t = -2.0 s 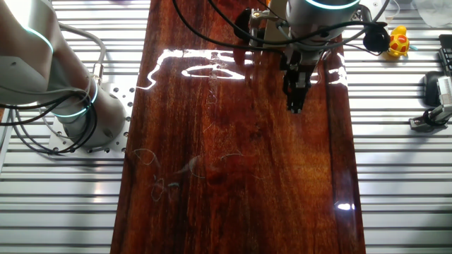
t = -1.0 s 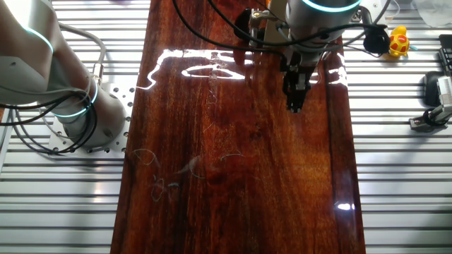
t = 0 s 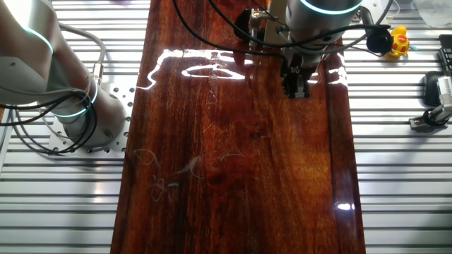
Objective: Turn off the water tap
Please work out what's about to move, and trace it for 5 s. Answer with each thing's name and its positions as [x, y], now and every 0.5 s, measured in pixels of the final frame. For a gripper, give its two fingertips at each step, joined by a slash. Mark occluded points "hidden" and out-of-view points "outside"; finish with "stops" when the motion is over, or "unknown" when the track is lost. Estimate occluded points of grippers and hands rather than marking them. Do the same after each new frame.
black two-finger gripper: [297, 97]/[290, 80] [297, 97]/[290, 80] [297, 97]/[290, 80] [296, 93]/[289, 77] [295, 90]/[289, 74] [297, 90]/[289, 73] [294, 98]/[286, 81] [293, 94]/[285, 78] [294, 82]/[286, 67] [294, 78]/[286, 63] [293, 57]/[284, 44]

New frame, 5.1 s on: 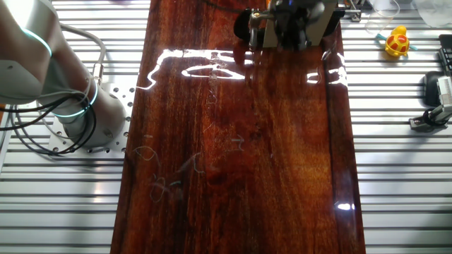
black two-finger gripper: [293, 50]/[283, 38] [288, 48]/[283, 37] [287, 49]/[285, 42] [285, 44]/[283, 40] [285, 43]/[284, 40] [284, 43]/[283, 39] [282, 42]/[280, 39] [281, 43]/[280, 40] [280, 45]/[279, 42] [280, 49]/[279, 45] [280, 52]/[278, 49]

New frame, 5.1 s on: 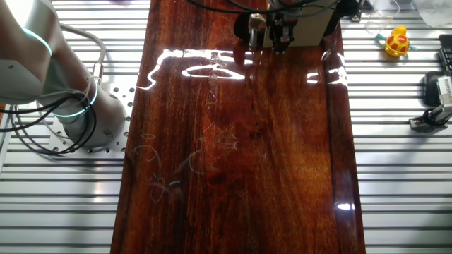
black two-finger gripper: [280, 53]/[278, 49] [276, 57]/[274, 54] [272, 61]/[270, 58] [270, 65]/[269, 61] [269, 67]/[267, 64] [272, 67]/[271, 62] [282, 61]/[278, 54] [286, 57]/[278, 45] [285, 67]/[276, 53] [282, 80]/[273, 65] [280, 91]/[270, 74]

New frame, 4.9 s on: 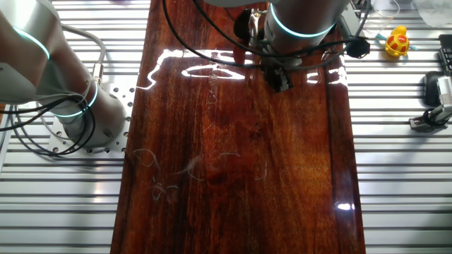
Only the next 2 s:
black two-finger gripper: [280, 91]/[270, 74] [279, 92]/[269, 75] [279, 96]/[268, 78] [280, 105]/[269, 87] [280, 105]/[269, 87]

